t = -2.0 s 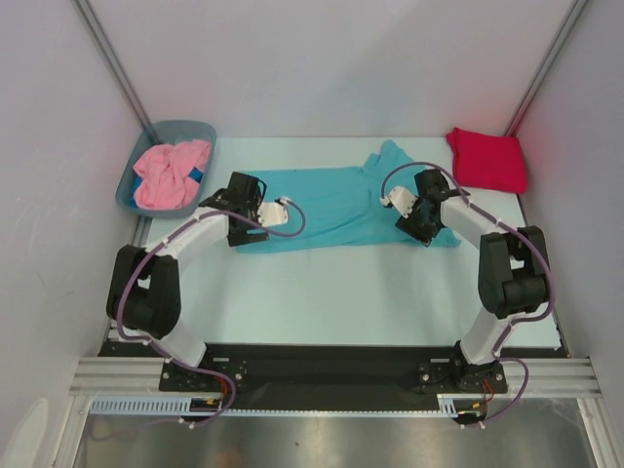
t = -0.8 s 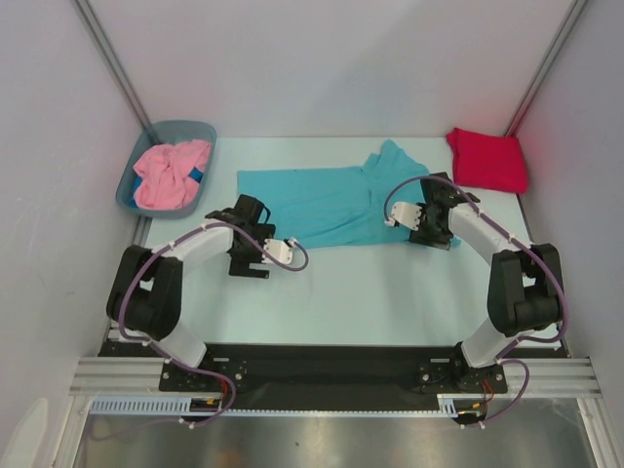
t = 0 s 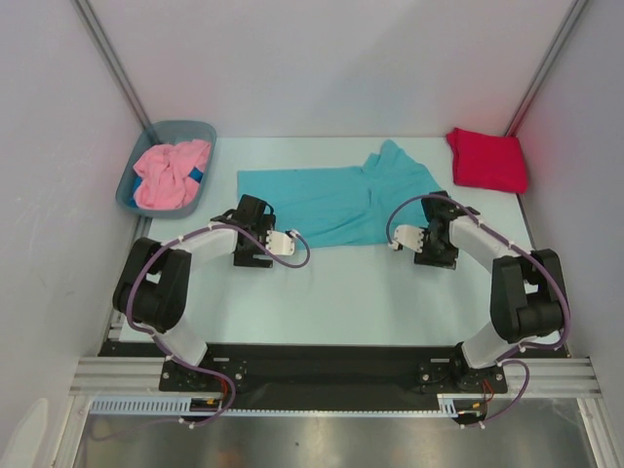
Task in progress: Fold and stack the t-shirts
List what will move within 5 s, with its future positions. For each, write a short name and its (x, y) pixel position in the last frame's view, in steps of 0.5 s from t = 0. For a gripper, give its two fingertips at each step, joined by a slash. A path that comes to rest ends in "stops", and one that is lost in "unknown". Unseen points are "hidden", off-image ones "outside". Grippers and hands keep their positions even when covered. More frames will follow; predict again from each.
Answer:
robot's left gripper: (249, 227)/(247, 258) (250, 227)/(247, 257) (249, 227)/(247, 256) (246, 240)/(245, 243) (243, 242)/(243, 242) (241, 227)/(236, 257) (235, 187)/(235, 218) (255, 199)/(256, 229) (257, 200)/(260, 229) (261, 201)/(264, 230) (254, 190)/(258, 219)
robot's right gripper: (447, 266)/(448, 250) (443, 262)/(444, 247) (447, 247)/(448, 233) (450, 241)/(450, 236) (459, 240)/(459, 240) (465, 253)/(469, 224) (446, 205)/(462, 180) (428, 209)/(428, 209) (420, 217)/(420, 217) stops

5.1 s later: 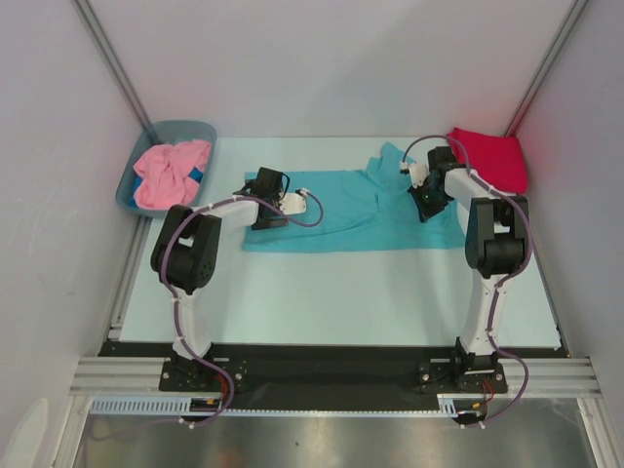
robot's left gripper: (252, 190)/(257, 218) (237, 188)/(244, 216) (223, 188)/(231, 216) (258, 158)/(267, 188) (285, 195)/(289, 226) (280, 201)/(287, 230) (277, 197)/(286, 225) (292, 202)/(290, 231) (321, 195)/(310, 223) (323, 210)/(311, 236) (235, 180)/(253, 204)
robot's right gripper: (423, 220)/(423, 220) (425, 220)/(425, 220) (428, 222)/(428, 222) (403, 208)/(403, 208) (396, 225)/(396, 225) (385, 233)/(385, 233) (384, 237)/(384, 237) (386, 237)/(386, 237) (388, 238)/(388, 238) (386, 234)/(390, 230) (371, 212)/(375, 201)

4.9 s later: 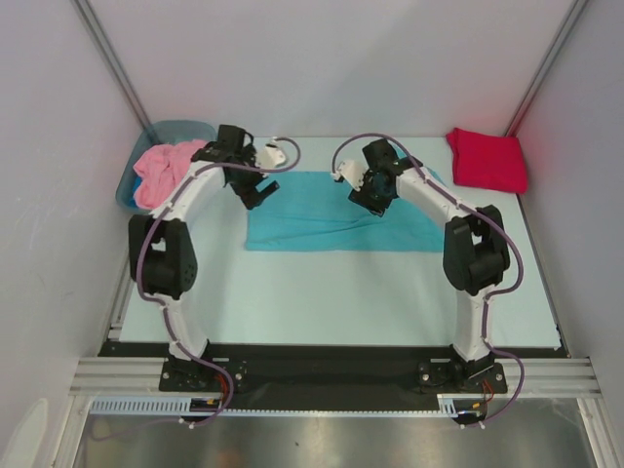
robot's left gripper: (246, 179)/(262, 204) (216, 195)/(239, 215) (216, 185)/(239, 206) (216, 186)/(240, 205) (217, 184)/(240, 204) (217, 184)/(241, 203) (217, 181)/(241, 201) (218, 180)/(242, 200) (223, 178)/(246, 198) (255, 198)/(263, 226) (262, 209)/(264, 236)
robot's right gripper: (373, 213)/(378, 202) (359, 221)/(361, 209) (355, 221)/(356, 208) (354, 223)/(355, 211) (355, 221)/(356, 215) (356, 224)/(357, 220) (356, 220)/(356, 220) (356, 216)/(356, 216) (360, 213)/(360, 213) (351, 216)/(352, 206) (353, 216)/(357, 207)

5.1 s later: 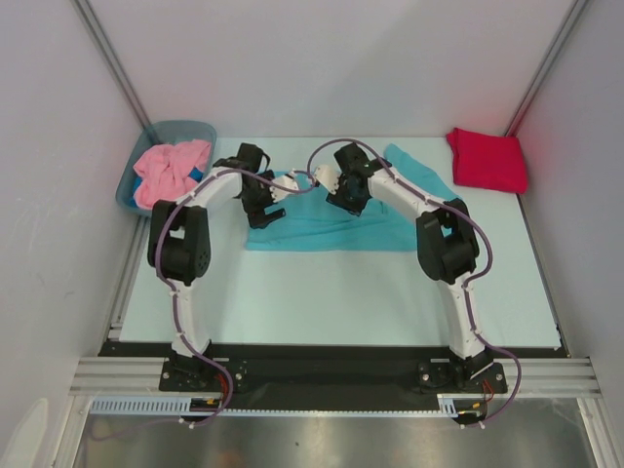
robot's left gripper: (257, 201)/(264, 227) (209, 181)/(232, 203) (209, 188)/(233, 209) (211, 182)/(235, 203) (214, 180)/(237, 202) (216, 180)/(239, 202) (218, 179)/(241, 201) stops
robot's right gripper: (351, 214)/(355, 205) (331, 215)/(334, 208) (324, 227)/(327, 219) (320, 225)/(323, 218) (322, 228)/(325, 221) (327, 226)/(332, 218) (325, 228)/(329, 220) (325, 230)/(330, 222) (326, 228)/(330, 221) stops

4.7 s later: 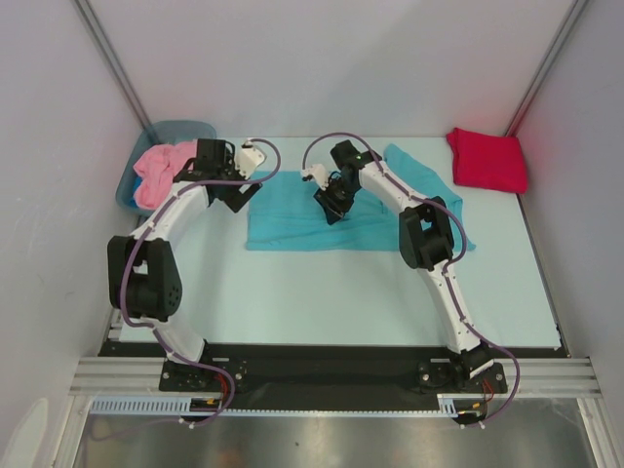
teal t-shirt: (361, 208) (361, 208) (361, 208) (361, 208) (361, 208) (361, 208) (361, 208) (358, 208) (349, 208) (340, 210) (335, 211)
robot's left gripper: (221, 178)/(243, 201) (224, 178)/(245, 201) (247, 185)/(259, 213) (261, 201)/(266, 229) (264, 204)/(268, 232) (264, 204)/(267, 231) (257, 201)/(261, 228) (247, 200)/(253, 227) (234, 201)/(241, 228) (223, 204)/(231, 232) (214, 198)/(226, 224)
robot's right gripper: (329, 224)/(333, 218) (328, 226)/(334, 217) (362, 198)/(369, 190) (400, 209)/(400, 209) (410, 215)/(410, 215) (416, 221)/(416, 221) (428, 220)/(428, 220) (429, 221)/(429, 221) (433, 219)/(433, 219) (433, 220)/(433, 220) (427, 230)/(427, 230)

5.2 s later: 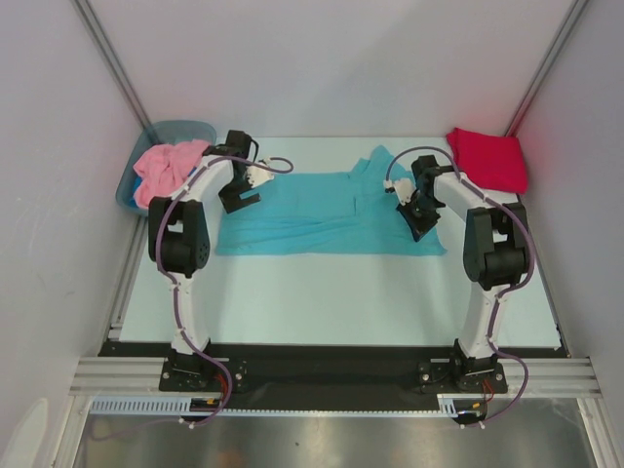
teal t-shirt: (334, 211) (337, 212) (342, 215) (346, 217) (346, 217) (345, 217) (338, 219) (325, 223) stops
robot's left gripper: (215, 185)/(228, 211) (217, 190)/(229, 217) (217, 195)/(228, 221) (234, 203)/(240, 231) (266, 222)/(265, 247) (267, 248)/(267, 248) (249, 256)/(249, 256) (239, 258)/(239, 260) (237, 219)/(243, 243) (237, 221)/(245, 245) (234, 224)/(241, 249)
robot's right gripper: (417, 239)/(417, 239) (421, 249)/(421, 249) (435, 259)/(435, 259) (435, 244)/(441, 241) (423, 201)/(424, 200) (424, 200)/(425, 199) (424, 201)/(425, 200) (420, 202)/(421, 201) (403, 215)/(403, 215) (384, 214)/(384, 214) (397, 209)/(397, 209)

